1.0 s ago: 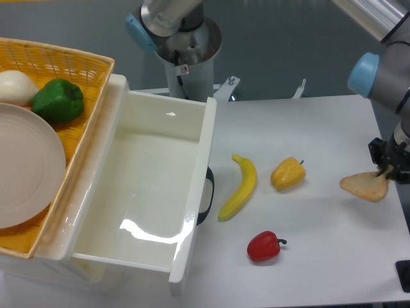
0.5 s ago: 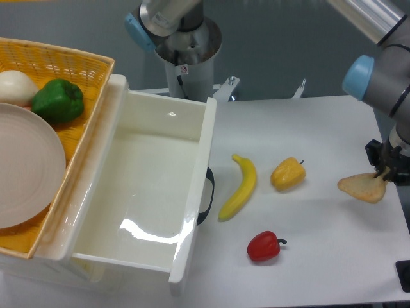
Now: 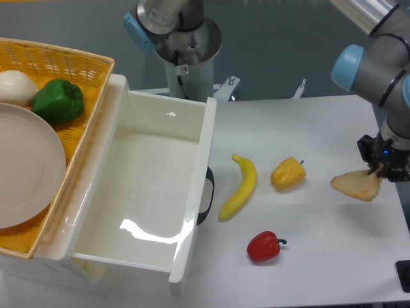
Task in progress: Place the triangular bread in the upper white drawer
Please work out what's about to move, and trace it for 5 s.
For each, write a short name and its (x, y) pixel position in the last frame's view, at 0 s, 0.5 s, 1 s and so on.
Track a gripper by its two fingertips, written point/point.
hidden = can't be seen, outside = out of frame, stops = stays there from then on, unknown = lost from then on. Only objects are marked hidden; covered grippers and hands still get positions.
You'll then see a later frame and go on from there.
triangular bread: (357, 185) (336, 173) (304, 170) (273, 165) (237, 166) (188, 172) (140, 178) (143, 185) (163, 188) (173, 175) (173, 175)
gripper: (375, 176)/(375, 176) (355, 159)/(355, 159) (315, 155)/(315, 155) (287, 149)/(287, 149) (247, 153)/(247, 153) (193, 159)/(193, 159) (157, 166)/(157, 166) (163, 175)/(143, 159) (173, 177)/(138, 150) (173, 177)/(138, 150) (199, 181)/(159, 158)

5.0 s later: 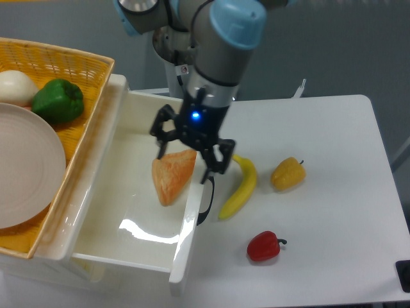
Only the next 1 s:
gripper: (199, 181)/(159, 158) (282, 172)/(238, 158) (334, 166)/(295, 149)

